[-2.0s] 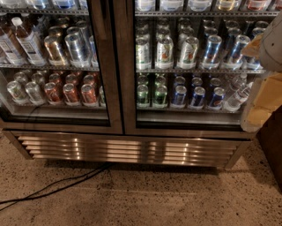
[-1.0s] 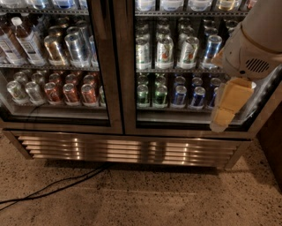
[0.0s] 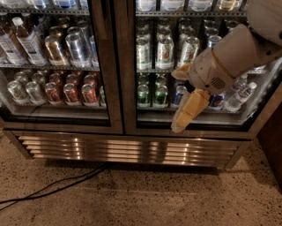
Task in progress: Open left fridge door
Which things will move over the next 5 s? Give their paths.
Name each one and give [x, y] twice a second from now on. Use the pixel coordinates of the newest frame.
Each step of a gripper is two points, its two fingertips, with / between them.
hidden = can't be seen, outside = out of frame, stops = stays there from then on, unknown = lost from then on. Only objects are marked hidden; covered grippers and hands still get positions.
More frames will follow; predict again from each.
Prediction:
robot gripper with yellow fingers: [172, 74]/[176, 131] [167, 77]/[172, 132] [168, 79]/[174, 135] [156, 70]/[163, 136] [135, 53]/[150, 140] [134, 54]/[146, 140] [139, 56]/[133, 140] [152, 51]/[125, 132] [152, 50]/[125, 128] [150, 44]/[119, 108] [147, 37]/[113, 88]

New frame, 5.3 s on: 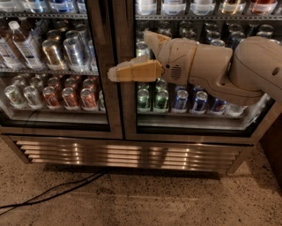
steel-framed glass fridge door: [57, 68] [81, 65] [71, 73] [79, 72] [87, 70] [92, 69] [92, 69] [92, 69] [92, 69] [88, 69] [83, 66]
robot gripper with yellow fingers: [145, 33]/[109, 75] [143, 34]/[108, 75] [140, 35]/[107, 75] [150, 29]/[107, 69] [160, 23]/[106, 63] [167, 19]/[105, 59] [167, 19]/[107, 51] [167, 19]/[113, 40] [167, 19]/[125, 32] [140, 26]/[121, 34] [120, 30]/[117, 34]

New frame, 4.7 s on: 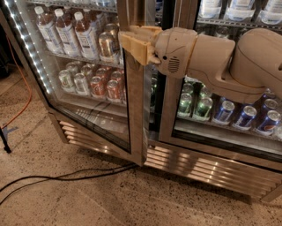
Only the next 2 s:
steel-framed glass fridge door: [86, 68] [78, 69] [63, 76] [56, 70] [21, 57]
robot gripper with yellow fingers: [130, 28]/[120, 35] [120, 30]/[117, 34] [121, 30]/[118, 34] [119, 30]/[116, 34] [118, 30]/[116, 34]

